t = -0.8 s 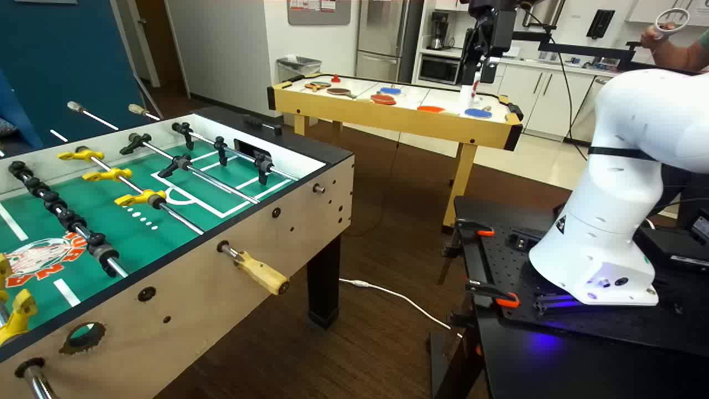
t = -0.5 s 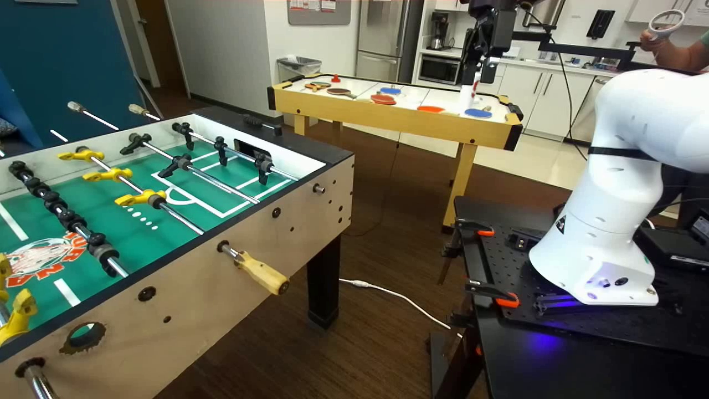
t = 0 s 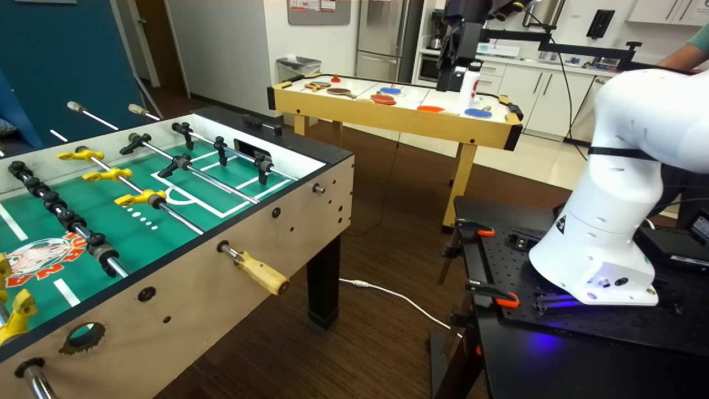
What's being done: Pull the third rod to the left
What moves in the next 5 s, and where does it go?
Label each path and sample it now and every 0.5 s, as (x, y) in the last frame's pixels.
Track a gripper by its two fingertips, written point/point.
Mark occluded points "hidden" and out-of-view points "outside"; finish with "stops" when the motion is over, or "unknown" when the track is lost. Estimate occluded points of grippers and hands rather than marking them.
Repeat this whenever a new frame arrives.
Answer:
foosball rod with yellow players and wooden handle: (170, 209) (170, 209) (170, 209) (170, 209) (170, 209) (170, 209) (170, 209) (170, 209) (172, 212) (177, 217) (184, 223)
gripper: (439, 91)/(451, 91) (375, 135)/(375, 142) (323, 184)/(311, 197) (301, 204)/(284, 220) (290, 211)/(270, 227) (281, 235)/(254, 252) (271, 251)/(246, 265) (258, 261)/(247, 268) (257, 264)/(246, 270) (262, 270)/(250, 277) (278, 282)/(267, 290)

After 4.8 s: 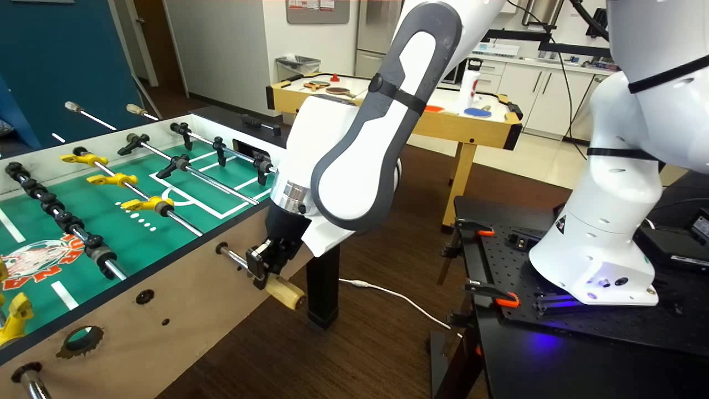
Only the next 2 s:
foosball rod with yellow players and wooden handle: (179, 219) (192, 228) (204, 237) (219, 246) (234, 254)
gripper: (271, 276)/(259, 283) (289, 290)/(278, 299) (304, 303)/(294, 312) (324, 321)/(312, 335) (362, 332)/(342, 366)

